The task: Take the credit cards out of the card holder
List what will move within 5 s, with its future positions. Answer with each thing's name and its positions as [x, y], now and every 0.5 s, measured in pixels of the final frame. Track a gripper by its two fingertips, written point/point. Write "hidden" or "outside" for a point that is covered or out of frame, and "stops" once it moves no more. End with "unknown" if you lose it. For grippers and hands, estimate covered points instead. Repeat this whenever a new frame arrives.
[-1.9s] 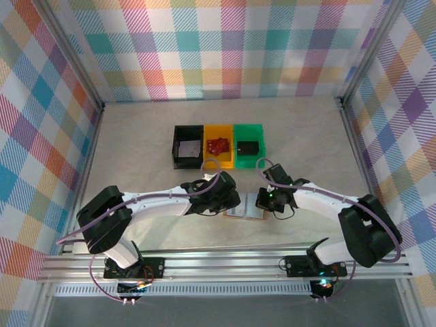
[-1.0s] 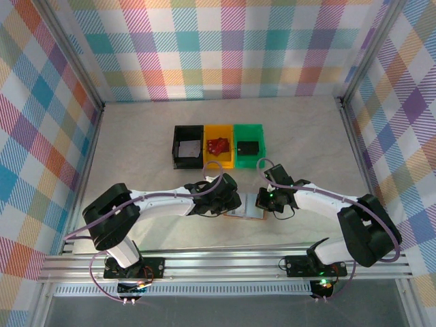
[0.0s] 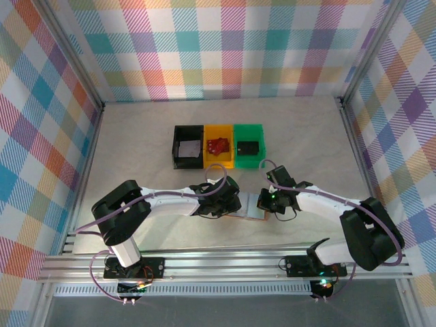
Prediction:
pale pink credit card: [239, 204] [240, 204] [241, 204] [243, 204] [245, 204] [249, 204] [252, 205] stops
robot's left gripper: [229, 209]/[237, 205] [231, 207]/[239, 204] [233, 207]/[242, 204] [239, 204]/[247, 201] [242, 203]/[249, 199] [248, 199]/[255, 196] [251, 201]/[258, 197] [254, 200]/[261, 196] [241, 194]/[249, 191] [234, 198]/[243, 196] [236, 202]/[244, 200]
robot's right gripper: [259, 206]/[259, 206] [259, 206]/[259, 206] [259, 206]/[259, 206] [259, 206]/[259, 206] [260, 206]/[260, 206] [263, 205]/[263, 205] [269, 203]/[269, 203] [272, 202]/[272, 202] [268, 204]/[268, 204] stops

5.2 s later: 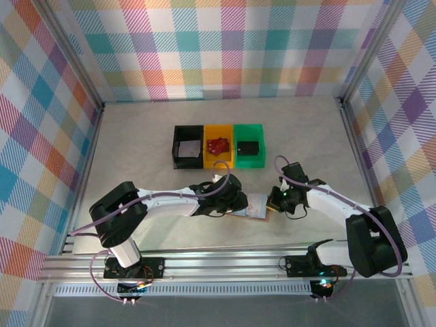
robot's left gripper: [237, 205]/[245, 203] [243, 202]/[251, 200] [245, 203]/[253, 201] [245, 204]/[252, 202] [248, 202]/[256, 200] [250, 202]/[255, 201] [251, 202]/[253, 202] [252, 202]/[252, 201] [249, 202]/[250, 202] [249, 201]/[249, 201] [252, 200]/[253, 200]

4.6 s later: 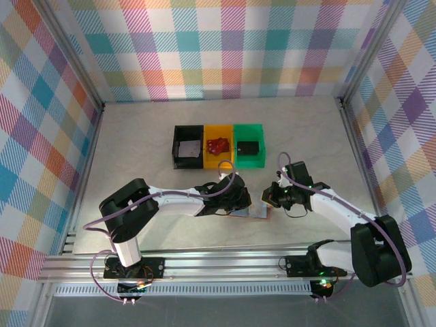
pale pink credit card: [255, 202] [255, 202] [256, 202] [251, 201] [246, 200] [241, 198] [239, 193] [245, 193] [245, 189] stops
robot's left gripper: [249, 201]/[250, 201] [253, 201]/[253, 201] [252, 204]/[256, 203] [255, 203]/[256, 203] [249, 203]/[249, 203] [238, 198]/[239, 198] [237, 193]/[237, 193] [242, 194]/[242, 194] [241, 191]/[241, 191] [244, 191]/[244, 191] [244, 191]/[244, 191]
robot's right gripper: [262, 199]/[262, 199] [260, 205]/[260, 205] [260, 205]/[260, 205] [260, 204]/[260, 204] [261, 203]/[261, 203] [260, 202]/[260, 202] [257, 196]/[258, 197] [256, 196]/[260, 200] [251, 201]/[255, 205] [251, 196]/[254, 200] [250, 193]/[253, 196]

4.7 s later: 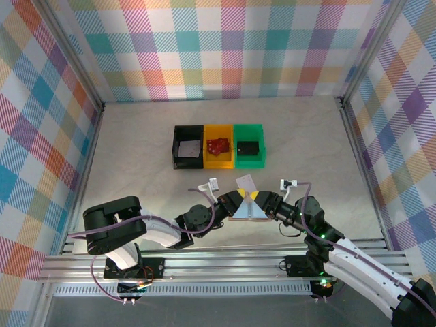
pale pink credit card: [247, 188] [248, 187] [248, 187] [248, 186] [248, 188] [248, 189] [248, 190] [242, 193] [235, 199] [233, 204] [231, 207]
robot's left gripper: [244, 191]/[244, 191] [245, 190]/[245, 190] [244, 189]/[244, 189] [244, 190]/[244, 189] [244, 190]/[244, 190] [244, 193]/[247, 190] [231, 194]/[234, 191] [217, 194]/[224, 192] [216, 200]/[221, 200] [220, 206]/[224, 206] [222, 207]/[224, 208]
robot's right gripper: [251, 194]/[254, 198] [250, 193]/[252, 196] [251, 191]/[252, 194] [252, 191]/[253, 193] [253, 192]/[253, 192] [254, 194]/[254, 194] [254, 194]/[254, 194] [249, 193]/[249, 193] [243, 201]/[243, 201] [241, 204]/[241, 204] [239, 209]/[239, 209]

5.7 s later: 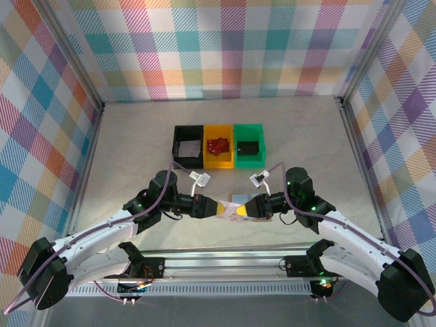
pale pink credit card: [230, 211] [225, 206] [207, 186] [186, 161] [186, 149] [188, 145] [189, 145] [189, 147] stops
robot's left gripper: [223, 209]/[224, 209] [223, 209]/[223, 209] [200, 185]/[200, 185] [181, 157]/[181, 157] [182, 147]/[182, 147] [185, 143]/[186, 143] [188, 142]/[188, 142] [190, 147]/[190, 146] [191, 147]/[192, 147] [190, 145]/[193, 144] [189, 144]/[193, 142]
robot's right gripper: [237, 212]/[237, 212] [237, 212]/[238, 211] [244, 202]/[251, 197] [245, 201]/[256, 197] [245, 201]/[256, 197] [245, 202]/[255, 198] stops

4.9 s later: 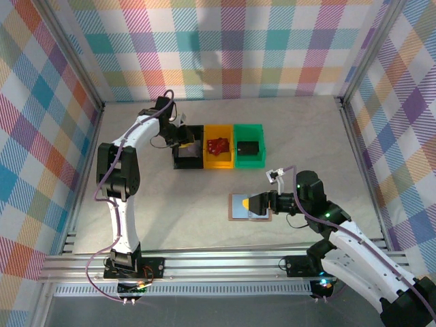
robot's left gripper: [190, 145]/[194, 143] [188, 141]/[193, 139] [181, 130]/[190, 128] [150, 130]/[175, 125] [134, 156]/[159, 150] [133, 169]/[158, 163] [130, 172]/[156, 166] [128, 172]/[153, 165] [130, 170]/[155, 163] [132, 173]/[157, 169] [136, 171]/[159, 168]
robot's right gripper: [243, 203]/[253, 199] [243, 203]/[253, 199] [244, 202]/[253, 199] [251, 193]/[265, 191] [276, 167]/[298, 174] [287, 159]/[315, 160] [297, 154]/[324, 156] [287, 158]/[311, 157] [290, 160]/[313, 161] stops

